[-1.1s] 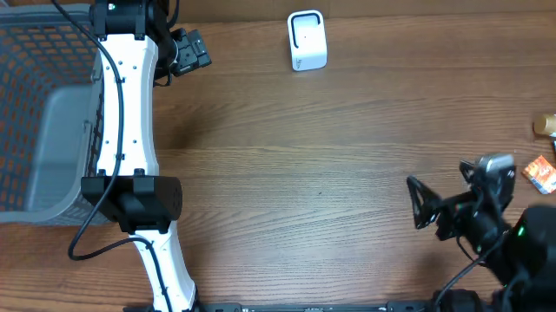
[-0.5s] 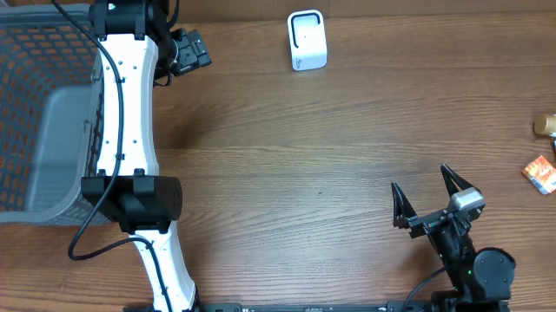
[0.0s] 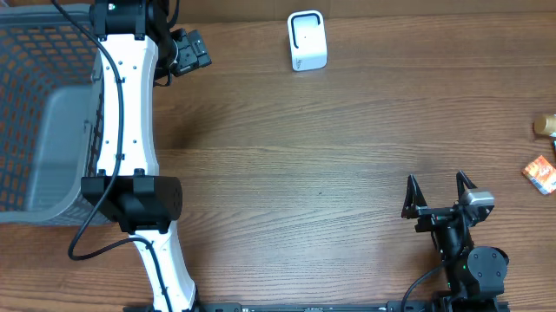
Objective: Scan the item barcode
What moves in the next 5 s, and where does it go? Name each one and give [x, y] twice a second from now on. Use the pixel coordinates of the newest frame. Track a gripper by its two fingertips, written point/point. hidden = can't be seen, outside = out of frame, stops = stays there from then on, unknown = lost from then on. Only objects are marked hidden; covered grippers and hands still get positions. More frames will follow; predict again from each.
robot's left gripper: [158, 82]/[201, 64] [158, 82]/[201, 64] [158, 82]/[201, 64] [158, 86]/[201, 69] [163, 60]/[215, 49] [175, 121]/[223, 117] [166, 193]/[213, 191] [161, 190]/[205, 185] [158, 184]/[203, 180] stops

